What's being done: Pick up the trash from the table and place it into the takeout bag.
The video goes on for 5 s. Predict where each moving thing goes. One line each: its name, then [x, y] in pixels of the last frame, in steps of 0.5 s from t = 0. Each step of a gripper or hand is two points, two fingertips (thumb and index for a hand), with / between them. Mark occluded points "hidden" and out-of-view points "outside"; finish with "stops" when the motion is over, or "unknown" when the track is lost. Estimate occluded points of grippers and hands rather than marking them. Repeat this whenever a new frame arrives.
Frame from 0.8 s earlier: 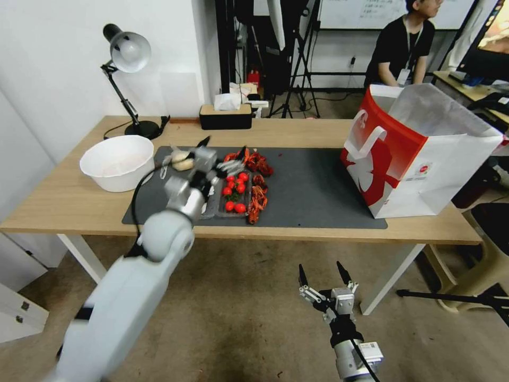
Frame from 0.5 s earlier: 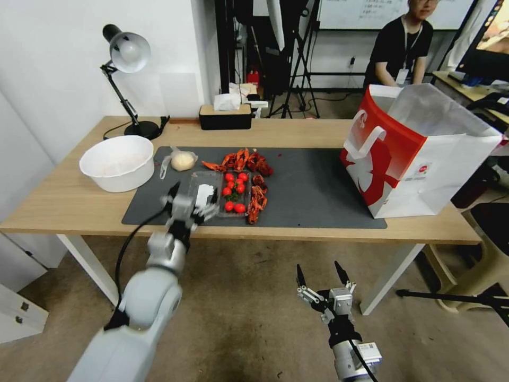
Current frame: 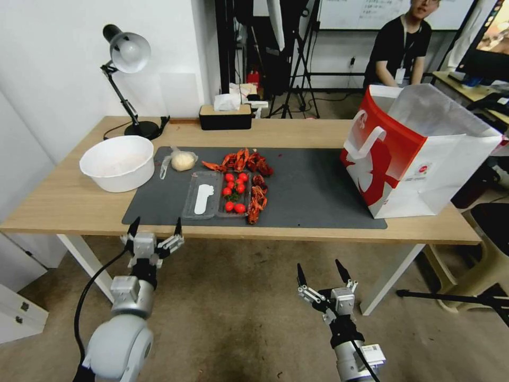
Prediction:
bun in clear plastic bag: [180, 161] [180, 161] [180, 161] [180, 161] [181, 160] [180, 159] [180, 158] [177, 156] [203, 117] [312, 72] [395, 65]
hand on the right: outside outside [433, 16]/[436, 10] [433, 16]/[436, 10] [433, 15]/[435, 10] [433, 15]/[435, 9] [441, 18]/[446, 14] [430, 55]/[436, 56] outside outside outside
robot's left gripper: [140, 220]/[179, 220] [136, 234]/[175, 232] [141, 211]/[178, 209] [162, 172]/[194, 170] [167, 160]/[196, 158] [170, 156]/[198, 154] [167, 161]/[194, 159] [172, 162]/[188, 160] [202, 127]/[204, 127] [303, 67]/[306, 68] [385, 69]/[388, 70]

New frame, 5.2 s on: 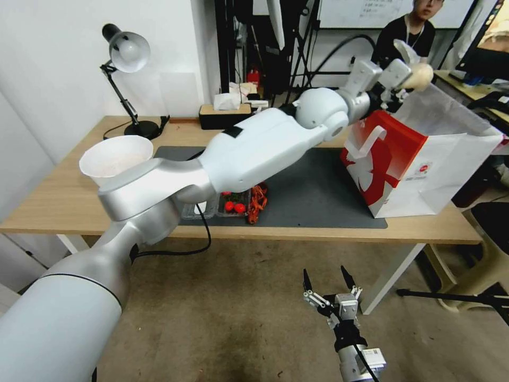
bun in clear plastic bag: [417, 72] [419, 85] hidden hidden hidden hidden hidden hidden hidden hidden hidden
robot's left gripper: [403, 74]/[405, 75] [416, 96]/[418, 98] [403, 91]/[420, 107] [396, 83]/[426, 111] [383, 67]/[418, 90] [300, 76]/[335, 88] [247, 94]/[283, 102] [180, 163]/[216, 165] [136, 224]/[176, 225] [142, 244]/[180, 243] [144, 245]/[183, 243]
robot's right gripper: [341, 266]/[305, 270] [339, 267]/[304, 270] [338, 267]/[303, 271] [339, 267]/[303, 270] [338, 267]/[303, 270] [340, 268]/[304, 271] [339, 267]/[303, 271] [339, 269]/[303, 272] [341, 261]/[303, 265] [340, 251]/[303, 255] [340, 246]/[304, 250]

